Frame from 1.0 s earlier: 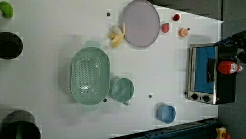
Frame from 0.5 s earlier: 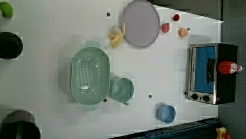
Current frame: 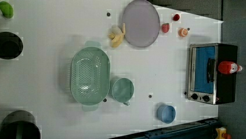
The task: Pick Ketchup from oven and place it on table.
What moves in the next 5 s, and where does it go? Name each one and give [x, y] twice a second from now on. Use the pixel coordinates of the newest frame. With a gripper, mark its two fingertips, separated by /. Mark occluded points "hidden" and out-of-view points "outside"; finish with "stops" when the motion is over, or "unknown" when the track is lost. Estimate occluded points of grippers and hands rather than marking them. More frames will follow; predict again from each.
red ketchup bottle: [229, 68] [229, 68] [229, 67] [229, 66] [230, 66] [234, 66] [242, 64] [232, 63] [203, 65] [182, 69] [168, 71]
black robot gripper: outside outside outside [226, 55]/[226, 73] [229, 57]/[228, 73] [237, 59]/[235, 73] [242, 58]/[240, 72] outside [188, 59]/[199, 70] [176, 63]/[186, 73] [163, 65]/[171, 75]

